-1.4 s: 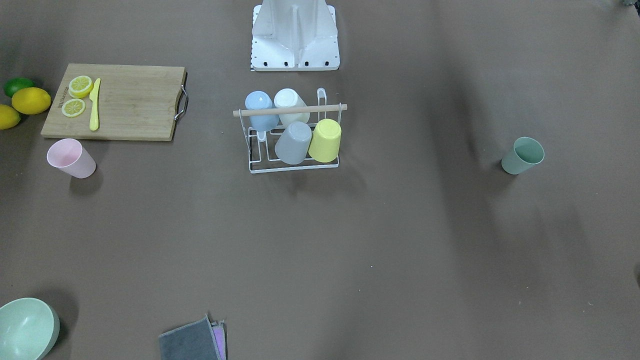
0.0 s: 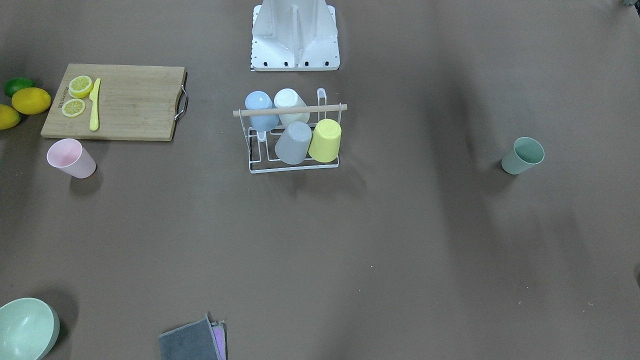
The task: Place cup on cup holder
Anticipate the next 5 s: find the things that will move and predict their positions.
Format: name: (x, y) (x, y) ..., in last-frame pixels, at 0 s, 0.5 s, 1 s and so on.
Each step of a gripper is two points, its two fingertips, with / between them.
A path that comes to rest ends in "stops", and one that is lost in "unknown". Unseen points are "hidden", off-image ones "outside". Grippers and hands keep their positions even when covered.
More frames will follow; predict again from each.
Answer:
robot's left gripper: outside outside outside outside outside/(639, 139) outside/(605, 166) (634, 186)/(594, 185) outside/(598, 203) outside/(596, 223) (621, 213)/(574, 220) (585, 202)/(540, 209)
robot's right gripper: outside outside outside outside (5, 193)/outside (23, 204)/outside (51, 209)/(12, 206) (77, 204)/(39, 204) (83, 197)/(45, 198) (80, 192)/(43, 192) (89, 187)/(53, 187)

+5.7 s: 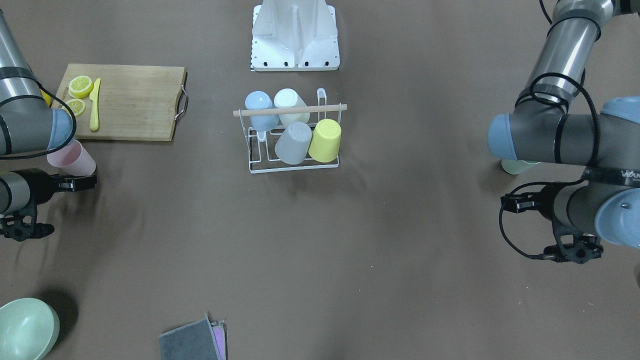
pink cup: (72, 158) (72, 158) (72, 158) (72, 158) (72, 158) (69, 159) (59, 162) (50, 166) (48, 175) (45, 185) (43, 194)
robot's left gripper: (549, 193)/(508, 198) (526, 187)/(487, 191) (527, 184)/(488, 180) (535, 174)/(497, 167) (543, 169)/(505, 159) (544, 169)/(508, 157) (544, 172)/(509, 158) (538, 171)/(504, 157) (536, 169)/(503, 156) (539, 166)/(506, 153) (533, 163)/(508, 155)
robot's right gripper: (95, 179)/(60, 179) (96, 174)/(61, 174) (92, 169)/(58, 169) (96, 167)/(64, 167) (96, 165)/(70, 164) (95, 164)/(71, 163) (90, 167)/(65, 167) (75, 175)/(51, 177) (64, 185)/(40, 190) (64, 193)/(42, 202) (65, 197)/(45, 212)

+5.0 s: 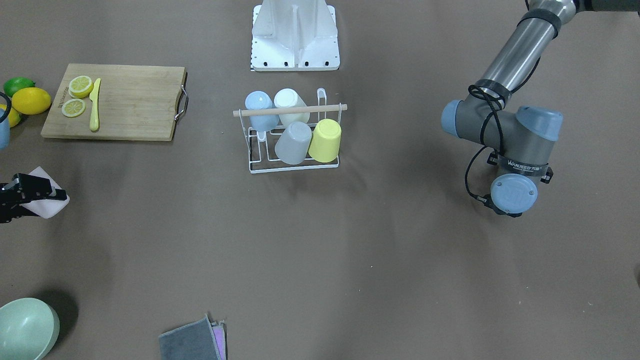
pink cup: (43, 194) (44, 199) (33, 197) (29, 190) (29, 183) (33, 177) (51, 171) (86, 163) (123, 155) (160, 147) (191, 138)
green cup: hidden hidden (553, 168) (562, 188) (580, 213) (607, 238) (614, 230) (585, 213) (551, 196) (518, 179) (452, 174)
robot's left gripper: (533, 163)/(508, 155) (547, 166)/(519, 158) (559, 173)/(529, 166) (572, 191)/(539, 185) (592, 222)/(555, 216) (621, 248)/(579, 243) (629, 244)/(584, 240) (602, 236)/(560, 227) (524, 228)/(486, 211) (530, 204)/(497, 177) (476, 199)/(446, 174)
robot's right gripper: (65, 197)/(45, 211) (67, 193)/(49, 214) (58, 184)/(42, 211) (50, 178)/(35, 208) (52, 170)/(38, 204) (56, 164)/(43, 199) (73, 156)/(62, 193) (99, 146)/(92, 181) (132, 137)/(130, 171) (176, 133)/(178, 165) (208, 127)/(211, 157)

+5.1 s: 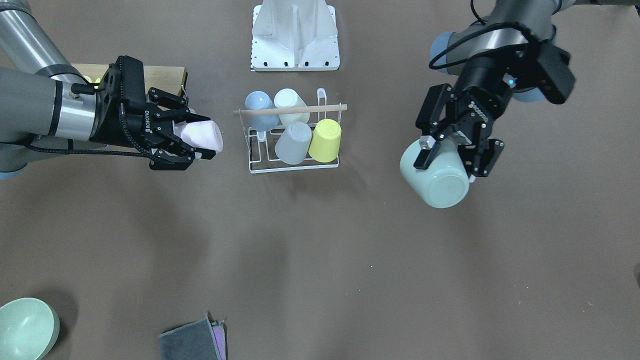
pink cup: (198, 136) (212, 126) (231, 122) (252, 119) (253, 116) (255, 113) (257, 111) (258, 107) (260, 102) (265, 100) (272, 99)
green cup: (435, 173) (384, 149) (366, 130) (354, 112) (344, 95) (340, 89) (336, 85) (334, 83) stops
robot's left gripper: (451, 194)/(421, 169) (395, 167)/(368, 143) (373, 145)/(347, 123) (363, 132)/(337, 108) (353, 111)/(329, 89) (349, 103)/(326, 82) (348, 96)/(325, 77) (342, 101)/(318, 83) stops
robot's right gripper: (210, 125)/(215, 154) (222, 115)/(229, 142) (238, 110)/(246, 135) (258, 109)/(268, 134) (262, 106)/(272, 130) (252, 105)/(262, 128) (253, 104)/(263, 126) (269, 95)/(280, 117) (270, 90)/(281, 112) (265, 91)/(276, 114) (274, 89)/(285, 112)

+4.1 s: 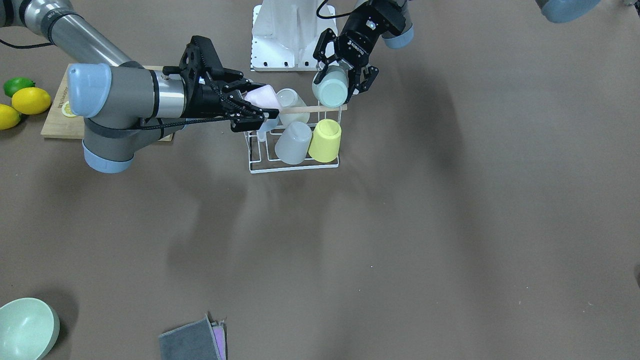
pink cup: (260, 101) (267, 100) (274, 99) (281, 98) (283, 97) (284, 96) (283, 98) (278, 101) (282, 97) (284, 94) (277, 102)
green cup: (332, 85) (331, 85) (330, 86) (329, 86) (328, 89) (327, 91) stops
grey cup: (293, 143) (293, 143) (293, 143) (293, 143) (291, 140) (290, 138) (289, 136) (289, 136) (289, 136) (295, 131) (295, 130)
robot's left gripper: (342, 102)/(318, 84) (344, 104)/(319, 87) (341, 103)/(317, 86) (340, 102)/(316, 85) (339, 102)/(315, 85) (340, 100)/(316, 84) (345, 100)/(313, 79) (350, 96)/(317, 73) (366, 110)/(331, 84) (388, 132)/(350, 102) (411, 145)/(371, 117)
robot's right gripper: (267, 91)/(278, 113) (267, 91)/(278, 114) (278, 89)/(289, 112) (285, 87)/(296, 110) (287, 87)/(299, 110) (288, 87)/(300, 109) (287, 88)/(299, 110) (282, 90)/(294, 113) (286, 88)/(298, 110) stops

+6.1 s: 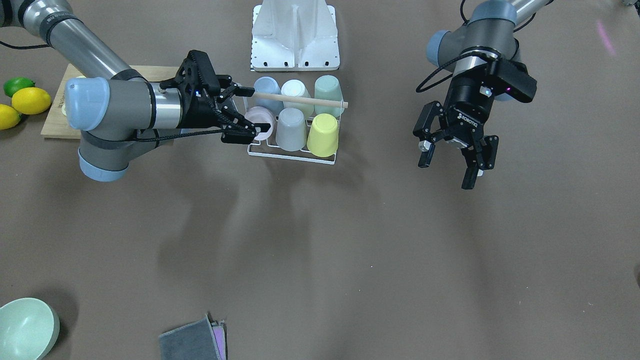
robot's left gripper: (465, 188)/(424, 168) (505, 210)/(464, 197) (537, 217)/(497, 209) (562, 216)/(524, 214) (586, 209)/(551, 212) (607, 201)/(572, 208) (625, 192)/(590, 196) outside/(611, 182) outside/(627, 166) outside/(629, 148) outside/(634, 122)
robot's right gripper: (255, 95)/(269, 127) (214, 108)/(226, 142) (166, 121)/(172, 158) (126, 132)/(124, 169) (104, 144)/(93, 180) (76, 159)/(53, 195) (42, 173)/(5, 206) (7, 200)/outside outside outside outside

